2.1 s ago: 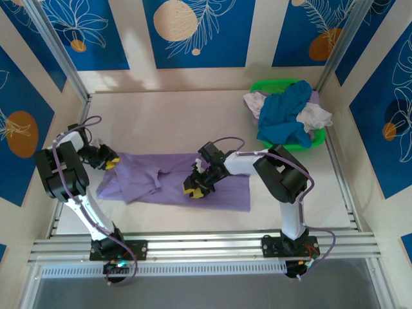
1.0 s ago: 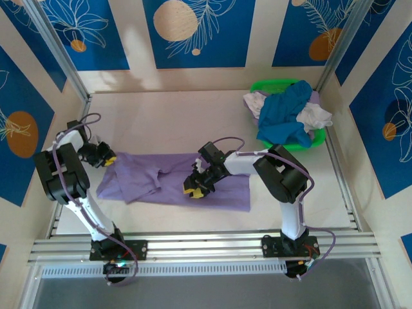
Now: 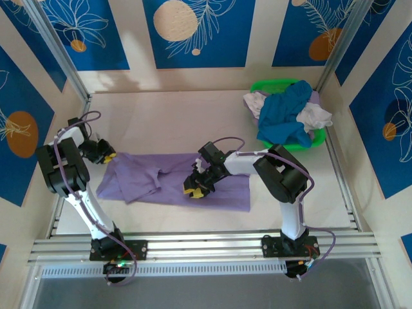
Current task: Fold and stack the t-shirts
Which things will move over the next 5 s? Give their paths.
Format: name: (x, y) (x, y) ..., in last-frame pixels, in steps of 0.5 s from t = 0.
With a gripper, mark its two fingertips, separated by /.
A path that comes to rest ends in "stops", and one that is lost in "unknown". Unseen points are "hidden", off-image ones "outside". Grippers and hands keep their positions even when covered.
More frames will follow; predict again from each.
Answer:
purple t-shirt: (176, 180) (176, 178) (176, 178) (176, 178) (176, 178) (176, 178) (176, 177) (176, 176) (176, 176) (176, 176) (180, 173)
robot's left gripper: (112, 159)/(115, 156) (112, 149)/(112, 149) (115, 149)/(118, 144) (113, 149)/(117, 144) (114, 159)/(118, 155) (117, 155)/(117, 154) (112, 143)/(113, 143) (111, 150)/(115, 145) (117, 150)/(122, 146) (137, 174)/(141, 171) (140, 168)/(144, 164)
robot's right gripper: (184, 193)/(191, 196) (184, 193)/(191, 196) (184, 193)/(191, 196) (184, 193)/(191, 196) (184, 193)/(191, 196) (184, 193)/(191, 196) (184, 193)/(191, 196) (185, 192)/(192, 195) (198, 171)/(206, 174) (217, 162)/(224, 164) (223, 165)/(230, 167)

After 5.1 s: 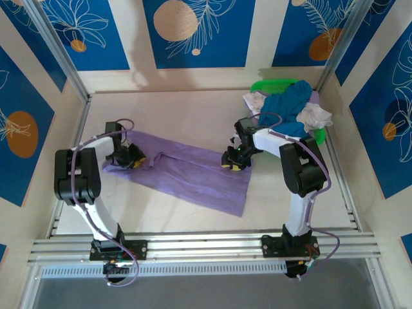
purple t-shirt: (181, 172) (189, 172) (191, 170) (194, 168) (194, 167) (191, 167) (188, 168) (189, 167) (191, 167) (193, 165) (194, 164)
robot's left gripper: (141, 164)/(144, 160) (154, 140)/(158, 137) (154, 142)/(158, 139) (160, 142)/(165, 139) (171, 131)/(176, 127) (167, 136)/(172, 132) (160, 143)/(166, 140) (169, 142)/(175, 138) (183, 129)/(188, 125) (196, 125)/(201, 121) (178, 138)/(185, 134)
robot's right gripper: (224, 166)/(232, 168) (224, 189)/(232, 191) (226, 188)/(233, 190) (225, 188)/(233, 191) (219, 196)/(227, 199) (222, 195)/(230, 198) (208, 206)/(216, 209) (208, 199)/(216, 202) (211, 195)/(219, 198) (214, 194)/(222, 198) (226, 208)/(234, 211)

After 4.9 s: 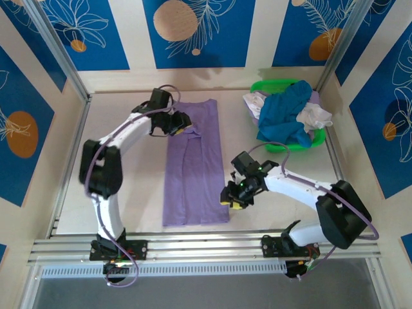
purple t-shirt: (194, 164) (194, 164) (194, 164) (195, 163) (195, 162) (195, 152) (194, 144) (194, 139) stops
robot's left gripper: (184, 130)/(191, 126) (160, 188)/(168, 185) (160, 218)/(168, 216) (162, 223)/(168, 221) (174, 211)/(174, 211) (178, 174)/(178, 174) (175, 153)/(175, 153) (173, 134)/(174, 134) (170, 129)/(172, 128) (166, 132)/(172, 128) (176, 138)/(182, 134)
robot's right gripper: (222, 203)/(231, 206) (228, 215)/(236, 218) (225, 216)/(233, 219) (223, 217)/(230, 219) (226, 215)/(226, 215) (222, 176)/(223, 176) (219, 152)/(219, 152) (219, 140)/(220, 140) (219, 133)/(221, 134) (218, 130)/(223, 134) (209, 132)/(214, 136)

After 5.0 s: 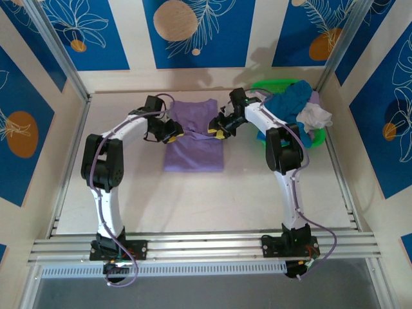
purple t-shirt: (194, 137) (194, 137) (194, 137) (194, 137) (194, 137) (194, 137) (196, 149) (199, 159) (202, 163) stops
robot's left gripper: (176, 138)/(182, 134) (174, 142)/(180, 138) (199, 144)/(206, 140) (212, 136)/(218, 131) (199, 122)/(206, 118) (183, 146)/(191, 143) (180, 167)/(187, 165) (172, 183)/(181, 179) (166, 202)/(175, 199) (172, 204)/(179, 202) (172, 203)/(177, 201)
robot's right gripper: (209, 132)/(214, 136) (207, 124)/(213, 128) (216, 126)/(222, 131) (231, 130)/(237, 135) (220, 141)/(227, 146) (207, 159)/(213, 163) (209, 169)/(216, 172) (224, 193)/(233, 196) (232, 197)/(241, 200) (231, 197)/(238, 200) (232, 198)/(236, 200)

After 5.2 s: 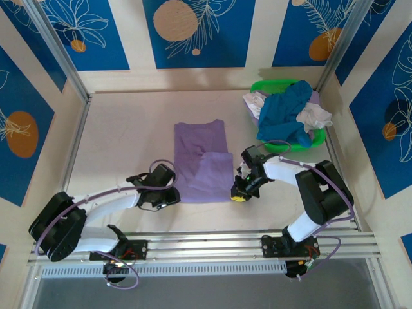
purple t-shirt: (202, 163) (202, 162) (203, 171) (203, 166) (203, 161) (203, 157) (202, 149) (200, 140) (199, 132) (200, 133) (205, 149)
robot's left gripper: (171, 202)/(177, 199) (175, 200)/(175, 200) (174, 207)/(174, 207) (176, 188)/(176, 188) (174, 164)/(174, 164) (178, 142)/(178, 142) (175, 129)/(175, 129) (176, 119)/(176, 118) (169, 125)/(174, 120) (188, 137)/(194, 133) (193, 157)/(200, 154)
robot's right gripper: (232, 198)/(235, 199) (233, 198)/(233, 198) (234, 205)/(234, 205) (233, 194)/(234, 194) (232, 171)/(232, 171) (230, 149)/(231, 149) (226, 133)/(226, 133) (219, 111)/(224, 113) (218, 116)/(227, 120) (210, 135)/(219, 140) (216, 155)/(226, 159)

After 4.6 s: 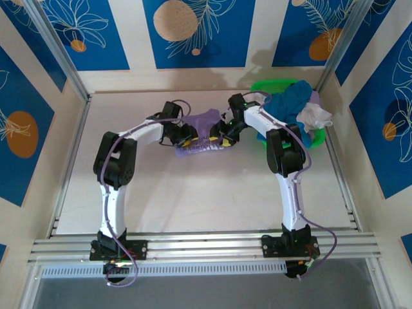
purple t-shirt: (201, 133) (207, 153) (208, 167) (209, 176) (209, 176) (209, 175) (209, 174) (209, 173) (209, 171) stops
robot's left gripper: (190, 142)/(196, 138) (196, 166)/(202, 163) (198, 179)/(206, 176) (199, 149)/(204, 147) (208, 147)/(213, 145) (211, 149)/(215, 147) (211, 156)/(215, 154) (213, 157)/(217, 156) (213, 157)/(217, 156) (199, 155)/(206, 153) (178, 158)/(186, 156)
robot's right gripper: (211, 139)/(220, 144) (219, 162)/(229, 166) (229, 167)/(240, 171) (227, 161)/(235, 164) (224, 156)/(232, 159) (228, 159)/(228, 159) (228, 150)/(228, 150) (223, 142)/(223, 142) (217, 142)/(217, 143) (216, 148)/(216, 148) (216, 148)/(216, 148)

